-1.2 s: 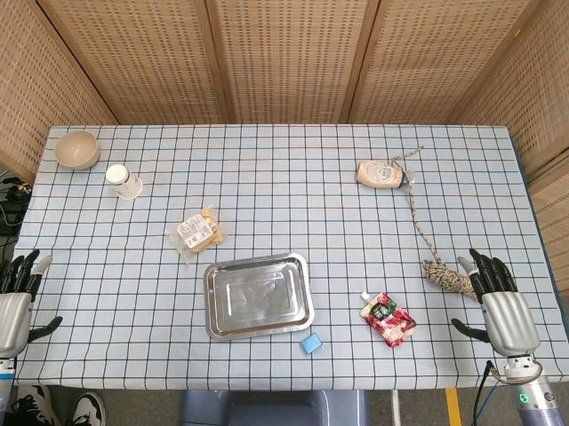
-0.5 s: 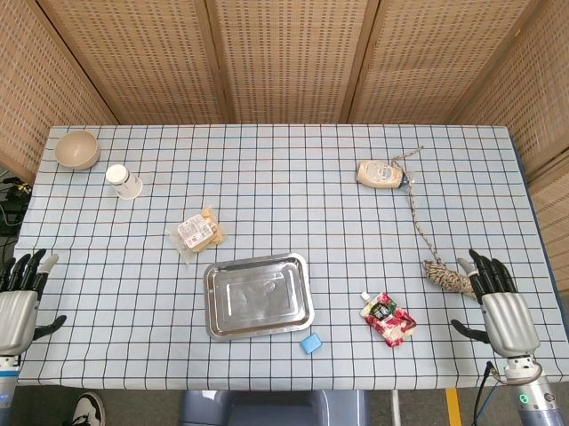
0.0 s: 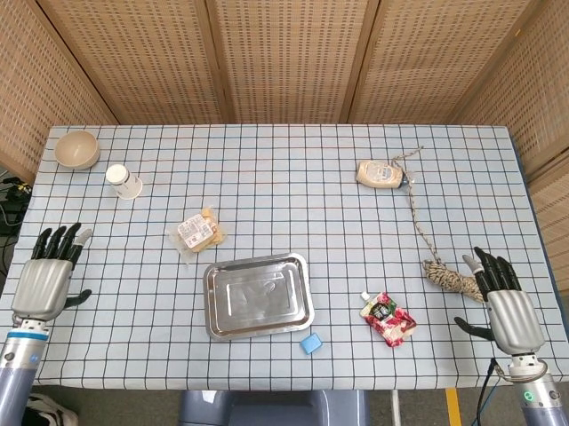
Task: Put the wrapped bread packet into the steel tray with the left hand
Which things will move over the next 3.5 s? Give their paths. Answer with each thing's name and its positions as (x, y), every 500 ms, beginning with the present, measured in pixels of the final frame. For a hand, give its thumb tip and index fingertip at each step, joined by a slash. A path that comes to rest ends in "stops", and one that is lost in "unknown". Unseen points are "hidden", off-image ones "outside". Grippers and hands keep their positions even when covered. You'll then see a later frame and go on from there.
wrapped bread packet: (197, 233) (197, 233) (197, 233) (197, 233) (207, 242) (226, 260) (262, 294) (262, 296)
left hand: (90, 291)/(91, 231) (152, 264)/(170, 209) (178, 258)/(204, 209) (190, 256)/(215, 219) (199, 260)/(222, 228) (213, 272)/(236, 241) (239, 301)/(270, 261) (227, 292)/(260, 246)
right hand: (455, 319)/(464, 256) (463, 313)/(476, 251) (473, 309)/(491, 247) (478, 306)/(497, 244) (475, 306)/(493, 244) (471, 307)/(489, 244) (472, 307)/(491, 244) (475, 307)/(494, 245)

